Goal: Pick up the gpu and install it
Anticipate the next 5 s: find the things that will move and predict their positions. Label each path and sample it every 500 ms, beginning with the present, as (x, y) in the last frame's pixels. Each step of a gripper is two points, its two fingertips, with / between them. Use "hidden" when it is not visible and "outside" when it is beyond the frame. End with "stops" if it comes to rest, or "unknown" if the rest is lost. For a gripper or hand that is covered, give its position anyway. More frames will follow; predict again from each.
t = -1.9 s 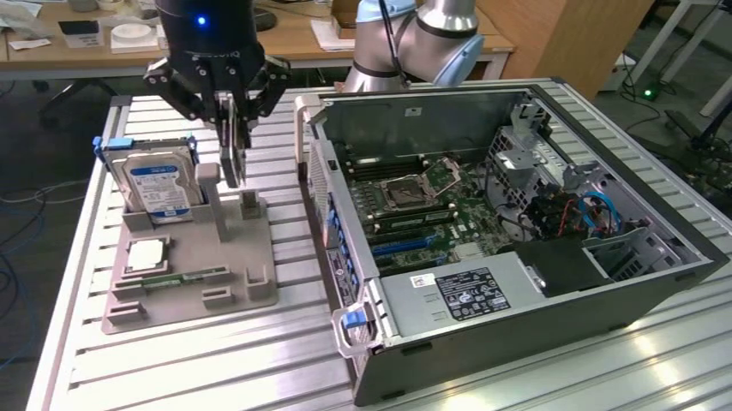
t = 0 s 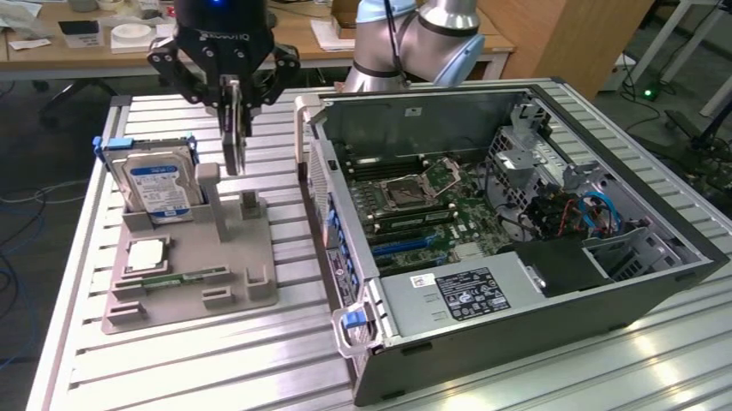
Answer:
graphics card: (233, 110) (245, 109) (251, 110) (257, 110) (280, 111) (302, 112) (324, 113) (344, 114) (359, 115) (372, 115) (381, 116)
gripper: (245, 133)/(227, 133) (256, 133)/(238, 132) (260, 136)/(242, 136) (267, 135)/(249, 136) (287, 136)/(270, 136) (307, 137)/(290, 137) (327, 137)/(310, 137) (346, 136)/(330, 137) (363, 136)/(348, 136) (372, 137)/(357, 138) (374, 138)/(359, 139)

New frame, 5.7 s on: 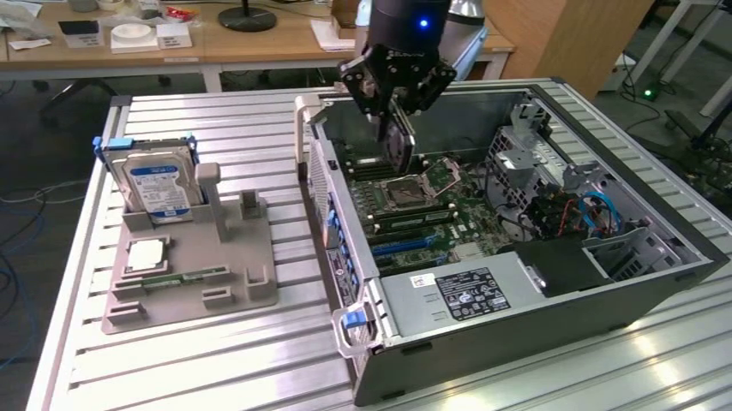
graphics card: (393, 116) (409, 116) (424, 115) (438, 114) (453, 113) stops
gripper: (392, 137)/(378, 138) (408, 136)/(394, 137) (423, 134)/(409, 135) (436, 134)/(422, 135) (449, 133)/(436, 134) (456, 132)/(443, 133) stops

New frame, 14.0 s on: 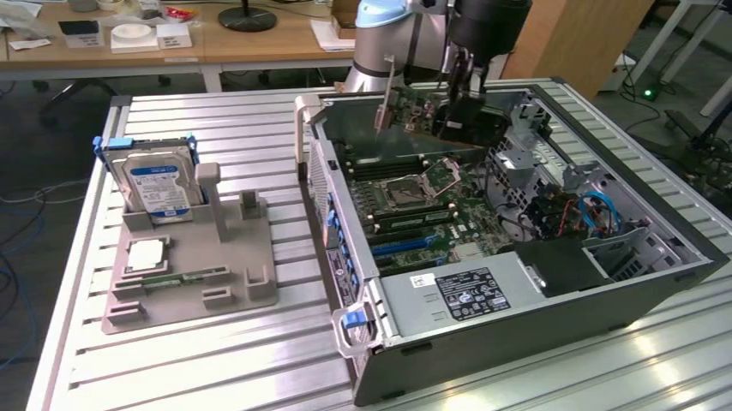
graphics card: (445, 116) (445, 117) (445, 118) (445, 119) (445, 120) (446, 121) (446, 122) (447, 125) (446, 130) (445, 135) (444, 141)
gripper: (447, 131)/(447, 139) (446, 131)/(447, 140) (446, 131)/(448, 140) (445, 131)/(449, 140) (444, 132)/(449, 140) (444, 132)/(450, 141) (444, 132)/(450, 141) (446, 134)/(453, 143) (447, 136)/(453, 144) (447, 142)/(453, 151) (445, 148)/(450, 157)

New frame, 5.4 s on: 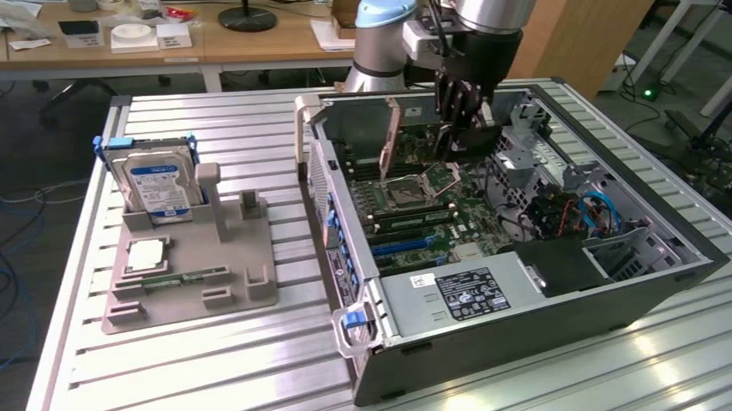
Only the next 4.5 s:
graphics card: (443, 145) (436, 150) (429, 154) (428, 158) (428, 162) (429, 164) (429, 167) (428, 170) (428, 172) (428, 176)
gripper: (444, 151)/(450, 160) (442, 155)/(447, 164) (432, 161)/(436, 171) (431, 166)/(435, 176) (431, 170)/(436, 180) (431, 172)/(436, 182) (430, 176)/(434, 186) (428, 178)/(433, 188) stops

